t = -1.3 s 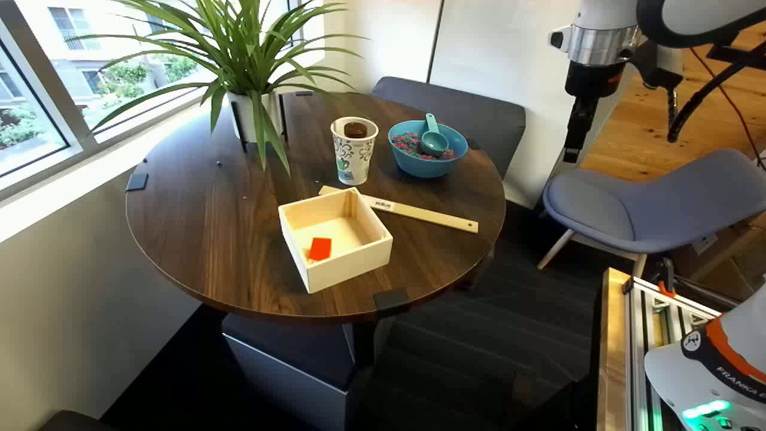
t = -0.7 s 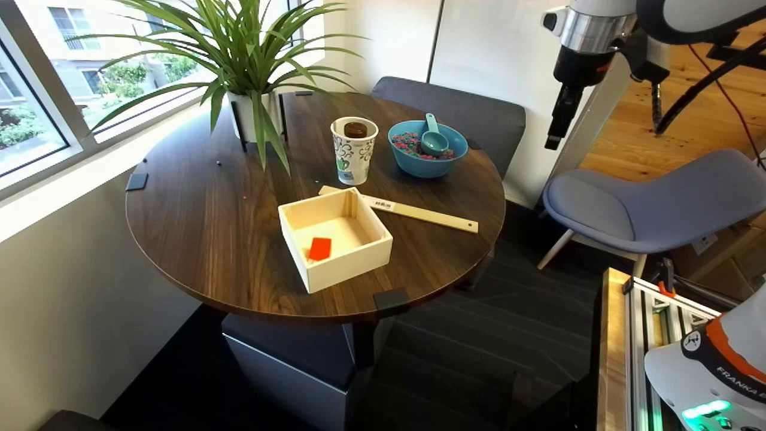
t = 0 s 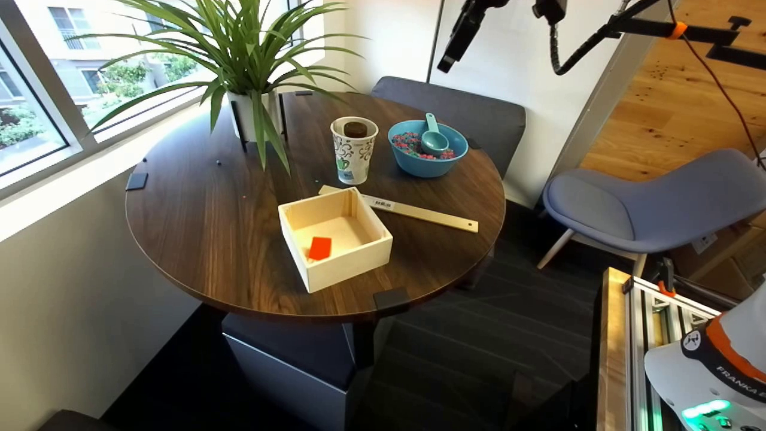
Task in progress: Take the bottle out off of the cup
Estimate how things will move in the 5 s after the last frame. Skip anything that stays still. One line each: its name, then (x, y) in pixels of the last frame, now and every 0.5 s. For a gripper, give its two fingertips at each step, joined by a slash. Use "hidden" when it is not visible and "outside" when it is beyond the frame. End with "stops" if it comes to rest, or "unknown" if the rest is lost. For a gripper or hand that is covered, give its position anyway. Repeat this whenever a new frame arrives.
spice bottle with brown cap: (354, 152) (354, 152) (354, 152) (354, 152) (354, 152) (354, 152) (354, 152) (354, 152) (354, 151) (360, 129) (368, 99)
gripper: (451, 41)/(440, 70) (405, 77)/(402, 108) (394, 87)/(378, 111) (373, 97)/(351, 116) (363, 114)/(344, 129) (362, 118)/(344, 133) (363, 123)/(346, 135) (367, 127)/(350, 139) (361, 130)/(348, 139) (361, 121)/(348, 130) (370, 91)/(356, 101)

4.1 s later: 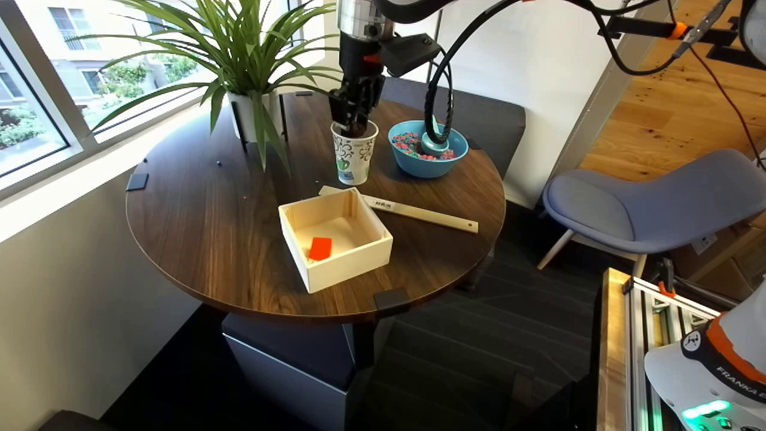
spice bottle with brown cap: (354, 151) (362, 121) (371, 90) (379, 62) (395, 64) (411, 66) (409, 62) (396, 78) (386, 95) (385, 105) (385, 115)
gripper: (361, 129)/(348, 139) (362, 115)/(349, 124) (373, 78)/(360, 89) (395, 28)/(379, 38) (429, 32)/(411, 37) (430, 47)/(412, 49) (432, 44)/(415, 42) (405, 60)/(387, 59) (400, 84)/(382, 85) (395, 96)/(379, 98) (399, 96)/(373, 99)

